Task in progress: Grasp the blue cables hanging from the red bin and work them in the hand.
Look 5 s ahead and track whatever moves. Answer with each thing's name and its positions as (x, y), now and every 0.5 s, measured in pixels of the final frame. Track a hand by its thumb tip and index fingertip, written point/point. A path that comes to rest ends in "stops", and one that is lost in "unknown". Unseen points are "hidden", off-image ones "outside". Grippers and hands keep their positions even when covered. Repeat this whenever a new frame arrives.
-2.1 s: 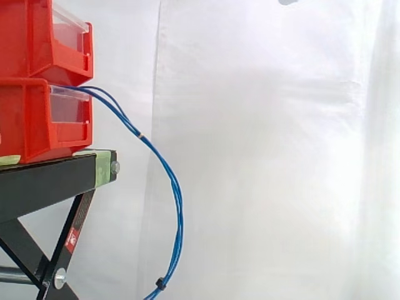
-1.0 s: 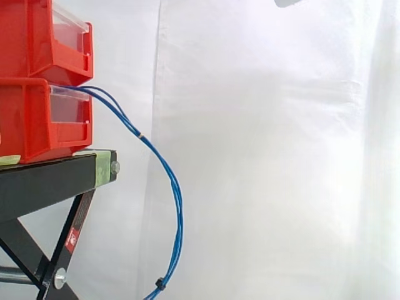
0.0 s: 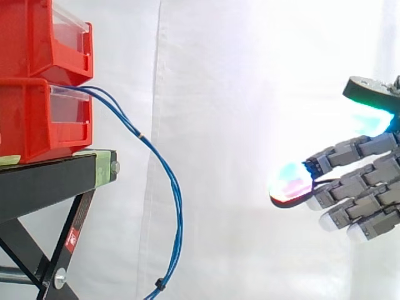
blue cable bundle: (176, 186) (176, 186) (176, 186) (172, 187) (162, 191) (150, 194) (162, 190) (174, 185) (186, 181) (196, 178) (201, 175)
five-fingered robot hand: (350, 112)/(274, 191) (320, 97)/(263, 159) (252, 86)/(196, 152) (189, 92)/(130, 169) (159, 153)/(97, 231) (147, 175)/(85, 258) (140, 159)/(77, 248) (133, 143)/(70, 239) (126, 127)/(62, 229) (131, 134)/(61, 246) (131, 140)/(59, 259)

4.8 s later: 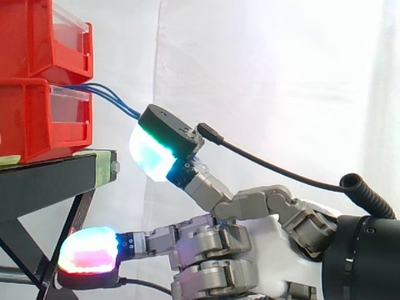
five-fingered robot hand: (134, 139)/(61, 257) (125, 141)/(56, 262) (120, 143)/(53, 265) (120, 143)/(53, 265) (120, 143)/(53, 265) (120, 142)/(52, 264) stops

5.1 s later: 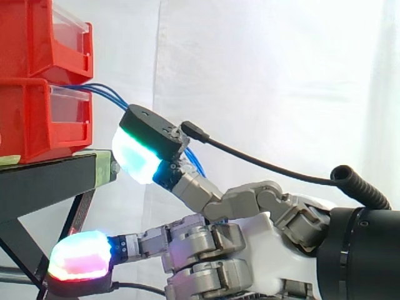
blue cable bundle: (199, 170) (205, 183) (222, 143) (230, 113) (238, 86) (249, 58) (254, 34) (236, 28) (214, 13) (218, 14) (249, 22)
five-fingered robot hand: (118, 141)/(51, 262) (121, 163)/(66, 283) (118, 108)/(79, 227) (114, 73)/(86, 193) (125, 47)/(99, 159) (146, 21)/(121, 116) (157, 0)/(133, 80) (132, 0)/(110, 71) (106, 0)/(86, 44) (112, 0)/(90, 41) (143, 0)/(125, 44)

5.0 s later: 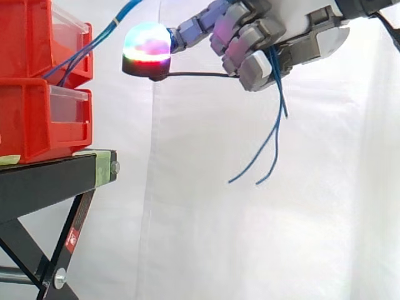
blue cable bundle: (249, 22) (258, 31) (245, 56) (237, 73) (237, 72) (237, 66) (237, 68) (237, 69) (237, 69) (241, 69) (242, 70)
five-fingered robot hand: (143, 0)/(125, 44) (141, 0)/(131, 41) (118, 2)/(111, 63) (103, 14)/(101, 77) (99, 20)/(100, 69) (95, 28)/(99, 60) (95, 32)/(99, 61) (95, 31)/(100, 61) (95, 33)/(101, 65) (110, 61)/(97, 93) (110, 60)/(97, 95)

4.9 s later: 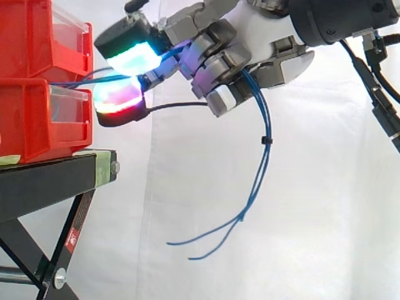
blue cable bundle: (242, 69) (239, 74) (245, 82) (245, 66) (245, 48) (244, 42) (241, 38) (239, 37) (235, 34) (233, 34) (242, 43)
five-fingered robot hand: (113, 66)/(96, 98) (98, 36)/(99, 84) (113, 46)/(122, 99) (119, 33)/(128, 84) (123, 34)/(126, 69) (124, 40)/(124, 69) (117, 35)/(119, 66) (112, 30)/(120, 62) (115, 39)/(116, 69) (118, 42)/(113, 75) (132, 58)/(127, 91)

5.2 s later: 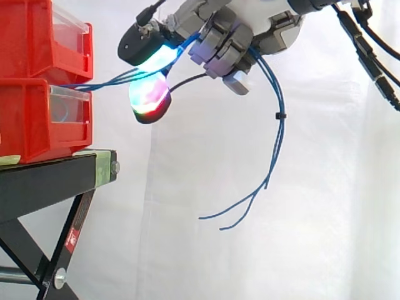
blue cable bundle: (248, 49) (246, 52) (245, 43) (243, 33) (239, 23) (241, 27) (241, 30) (246, 23) (253, 16) (258, 14) (262, 7)
five-fingered robot hand: (141, 67)/(137, 100) (136, 69)/(136, 101) (134, 51)/(140, 86) (131, 35)/(143, 72) (134, 28)/(144, 61) (133, 16)/(152, 68) (135, 20)/(154, 73) (145, 25)/(158, 67) (161, 22)/(173, 62) (172, 22)/(184, 61) (182, 27)/(193, 48)

